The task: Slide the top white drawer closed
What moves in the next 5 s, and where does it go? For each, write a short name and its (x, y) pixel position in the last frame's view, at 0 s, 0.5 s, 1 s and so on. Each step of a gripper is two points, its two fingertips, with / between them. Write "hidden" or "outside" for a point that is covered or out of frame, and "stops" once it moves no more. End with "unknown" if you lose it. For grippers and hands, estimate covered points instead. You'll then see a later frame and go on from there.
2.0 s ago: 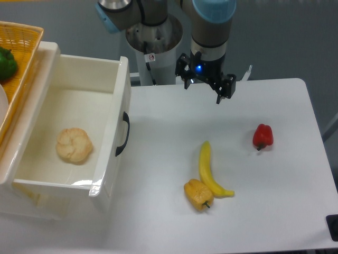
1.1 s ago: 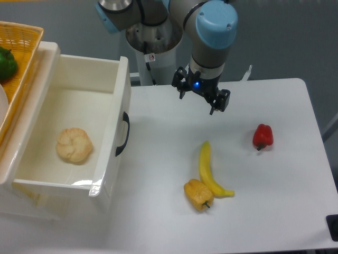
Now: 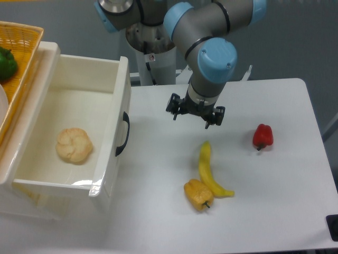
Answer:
white drawer with black handle: (73, 130) (73, 130) (73, 130) (72, 129) (70, 129) (63, 129) (57, 130) (54, 130) (51, 128) stops
round bread roll: (74, 145) (74, 145) (74, 145) (73, 145) (71, 144) (63, 144) (54, 146) (51, 145) (47, 144) stops
white drawer cabinet: (32, 135) (32, 135) (32, 135) (32, 135) (31, 135) (31, 135) (28, 134) (26, 134) (24, 133) stops
yellow wicker basket: (16, 71) (16, 71) (16, 71) (16, 71) (15, 71) (15, 71) (12, 67) (11, 65) (9, 61) stops
gripper: (205, 124)/(176, 116) (195, 137)/(166, 131) (181, 149)/(153, 143) (171, 151)/(143, 145) (164, 152)/(136, 144) (156, 152)/(128, 143) (147, 151)/(118, 141) (141, 149)/(113, 139) (136, 148)/(107, 136) (134, 146)/(106, 134) (164, 149)/(134, 141)

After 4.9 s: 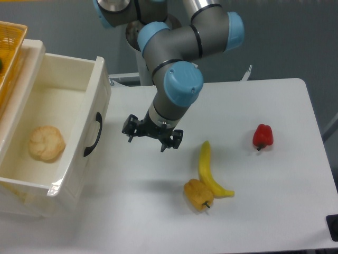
white drawer with black handle: (50, 128) (50, 128) (50, 128) (50, 128) (50, 128) (48, 127) (43, 126) (36, 125) (27, 122) (22, 121) (16, 121)
round bread roll: (46, 143) (46, 143) (46, 143) (46, 143) (46, 143) (44, 143) (39, 142) (31, 140) (22, 139) (16, 138) (11, 137)
gripper: (164, 148)/(134, 139) (157, 157)/(129, 149) (149, 160)/(122, 151) (141, 159)/(114, 149) (137, 158)/(110, 148) (134, 155)/(106, 145) (128, 155)/(101, 143) (120, 153)/(92, 140) (112, 151)/(85, 138) (104, 150)/(77, 135) (97, 149)/(70, 134)

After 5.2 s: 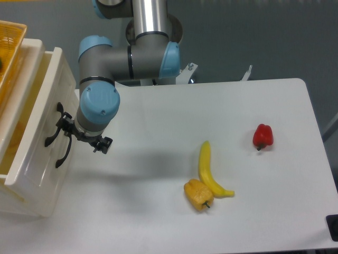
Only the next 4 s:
white drawer with black handle: (14, 121) (11, 120) (10, 120) stops
gripper: (95, 148)/(68, 133) (91, 148)/(64, 132) (88, 148)/(61, 131) (85, 146)/(58, 130) (84, 145)/(57, 129) (84, 145)/(58, 128) (105, 147)/(77, 132) (155, 148)/(126, 136) (207, 145)/(180, 128)

